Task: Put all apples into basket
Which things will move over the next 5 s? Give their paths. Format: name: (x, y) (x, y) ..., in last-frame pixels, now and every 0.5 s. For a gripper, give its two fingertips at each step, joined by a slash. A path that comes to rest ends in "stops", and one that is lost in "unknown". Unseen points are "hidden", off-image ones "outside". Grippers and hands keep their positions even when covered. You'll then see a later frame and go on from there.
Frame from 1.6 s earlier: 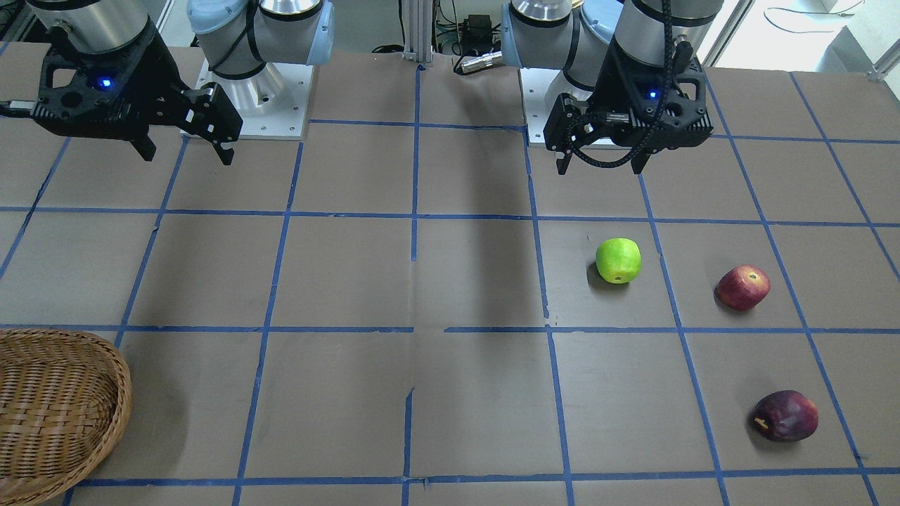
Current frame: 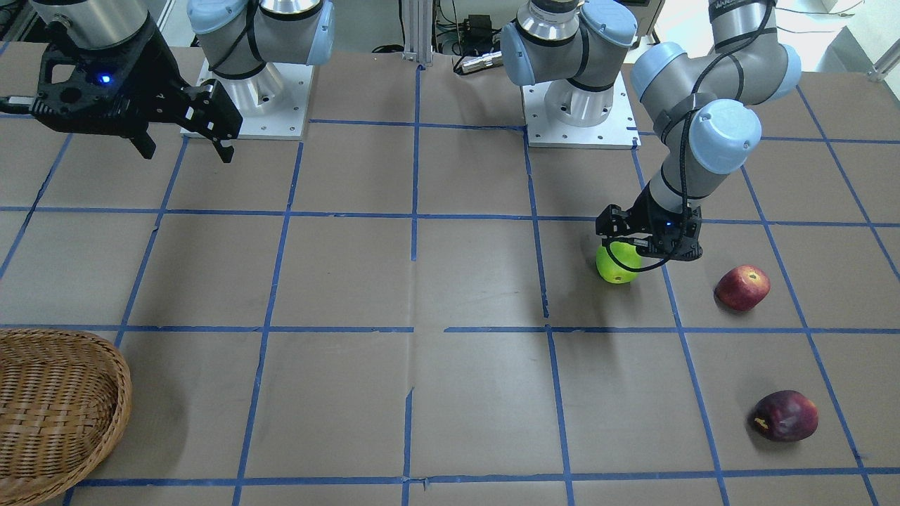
green apple: (617, 260) (610, 269) (602, 278) (562, 293) (480, 316) (427, 332) (407, 340) (391, 346) stops
robot's left gripper: (653, 247)/(605, 242) (640, 259)/(596, 255) (633, 268)/(595, 270) (569, 282)/(526, 288) (471, 310)/(432, 318) (443, 321)/(405, 334) (461, 321)/(415, 339) (553, 317)/(500, 336) (701, 309)/(641, 314) (802, 300)/(741, 293) (818, 293)/(765, 285)
robot's right gripper: (228, 159)/(157, 156) (228, 159)/(157, 156) (228, 159)/(157, 155) (229, 162)/(159, 158) (218, 200)/(149, 195) (216, 237)/(150, 231) (229, 246)/(164, 241) (318, 258)/(254, 265) (385, 301)/(327, 315) (401, 330)/(346, 345) (413, 333)/(362, 349)

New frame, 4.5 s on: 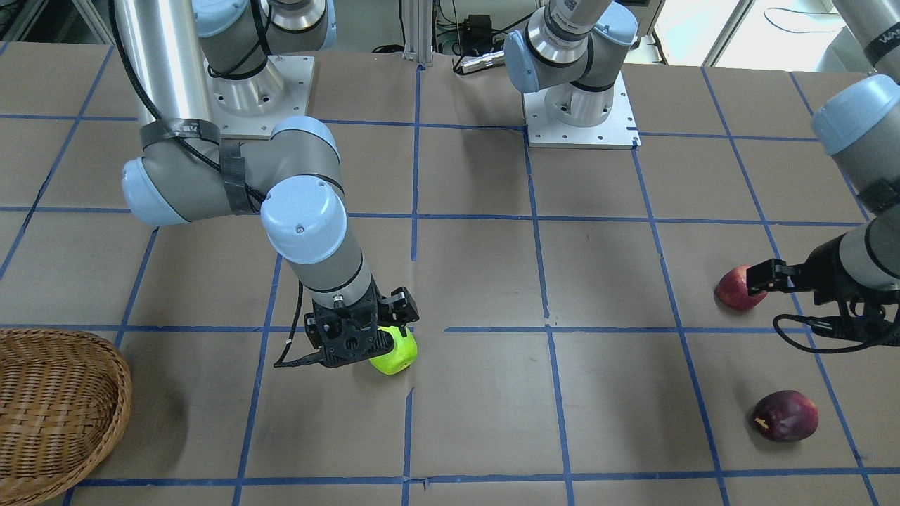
green apple: (392, 350) (393, 351) (369, 355) (326, 361) (297, 365) hidden hidden hidden hidden hidden hidden
red apple: (742, 287) (742, 287) (742, 287) (742, 287) (730, 289) (691, 295) (651, 301) (551, 318) (460, 331) (431, 328) (420, 328)
robot's left gripper: (807, 300)/(746, 292) (816, 292)/(763, 285) (771, 291)/(727, 283) (756, 293)/(715, 285) (757, 292)/(722, 285) (760, 303)/(719, 299) (688, 305)/(647, 309) (579, 319)/(539, 333) (459, 327)/(422, 346) (443, 320)/(399, 342) (502, 327)/(454, 349)
robot's right gripper: (402, 330)/(348, 345) (414, 333)/(362, 349) (416, 340)/(366, 356) (404, 351)/(358, 364) (255, 366)/(198, 370) (25, 384)/outside outside outside outside (107, 351)/(35, 356) (238, 340)/(172, 344)

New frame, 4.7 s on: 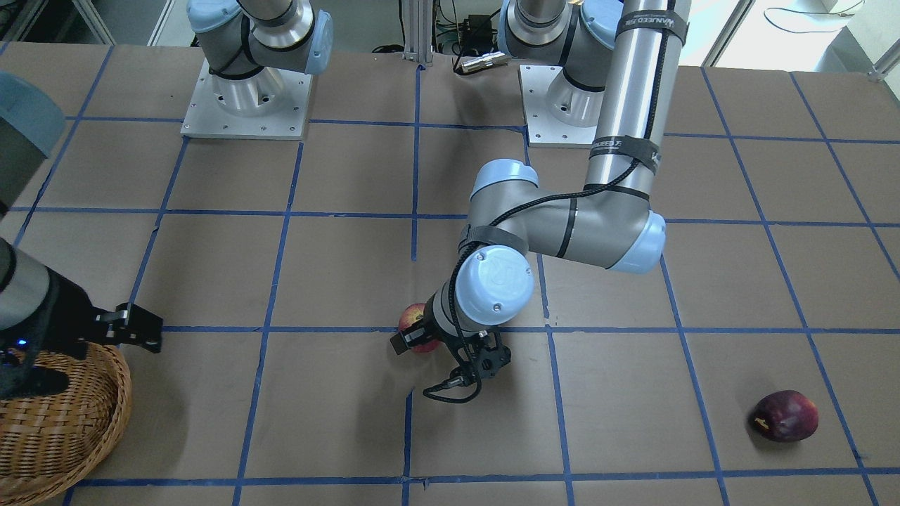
red apple: (420, 327) (420, 329) (420, 330) (420, 333) (420, 337) (393, 343) (231, 361) (70, 379) (11, 395) (1, 406) (1, 415)
dark purple apple: (785, 416) (785, 416) (785, 416) (785, 416) (785, 416) (784, 416) (782, 416) (779, 416) (707, 376) (575, 341) (436, 311)
robot's left gripper: (452, 320)/(408, 343) (549, 332)/(497, 348) (678, 356)/(618, 355) (797, 395)/(736, 379) (821, 413)/(764, 395) (809, 426)/(754, 408) (805, 429)/(751, 411) (801, 424)/(749, 406) (752, 384)/(700, 371) (580, 338)/(526, 335) (455, 307)/(407, 309)
robot's right gripper: (155, 346)/(86, 352) (286, 335)/(223, 335) (389, 321)/(331, 314) (445, 319)/(394, 311) (450, 320)/(402, 313) (440, 333)/(401, 327) (323, 359)/(278, 346) (107, 371)/(54, 360) (19, 392)/outside (11, 404)/outside (9, 382)/outside

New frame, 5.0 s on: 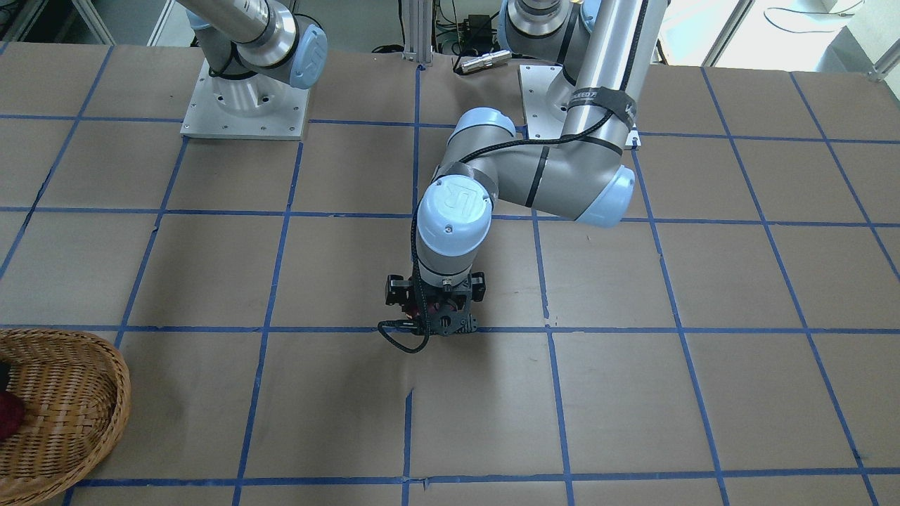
dark purple apple: (436, 311) (435, 318) (433, 326) (433, 326) (433, 327) (433, 329) (433, 329) (432, 330) (396, 337) (284, 356) (166, 376)
robot's left gripper: (458, 307)/(409, 309) (452, 317)/(404, 324) (495, 292)/(442, 304) (580, 224)/(520, 231) (624, 177)/(560, 182) (643, 173)/(577, 180) stops
robot's right gripper: (7, 385)/outside (79, 351)/(8, 352) (178, 338)/(113, 340) (279, 334)/(219, 320) (378, 324)/(326, 300) (442, 339)/(397, 312) (451, 344)/(409, 318) (450, 335)/(410, 311) (439, 340)/(403, 322) (291, 363)/(251, 343) (115, 371)/(67, 360)

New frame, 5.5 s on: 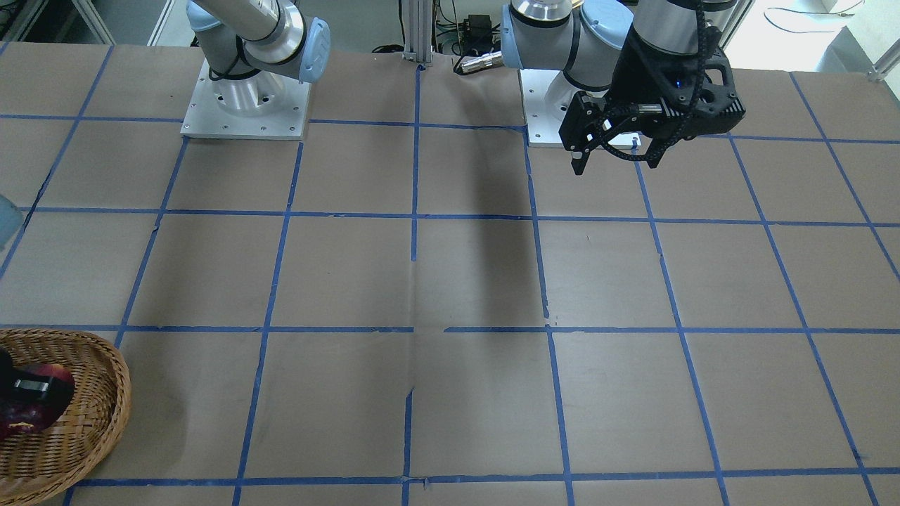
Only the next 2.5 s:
dark purple apple: (38, 396) (24, 429) (10, 461) stops
robot's right gripper: (65, 400)/(14, 393) (61, 395)/outside (103, 322)/(25, 316) (216, 261)/(141, 254) (249, 197)/(181, 193) (238, 181)/(170, 174)

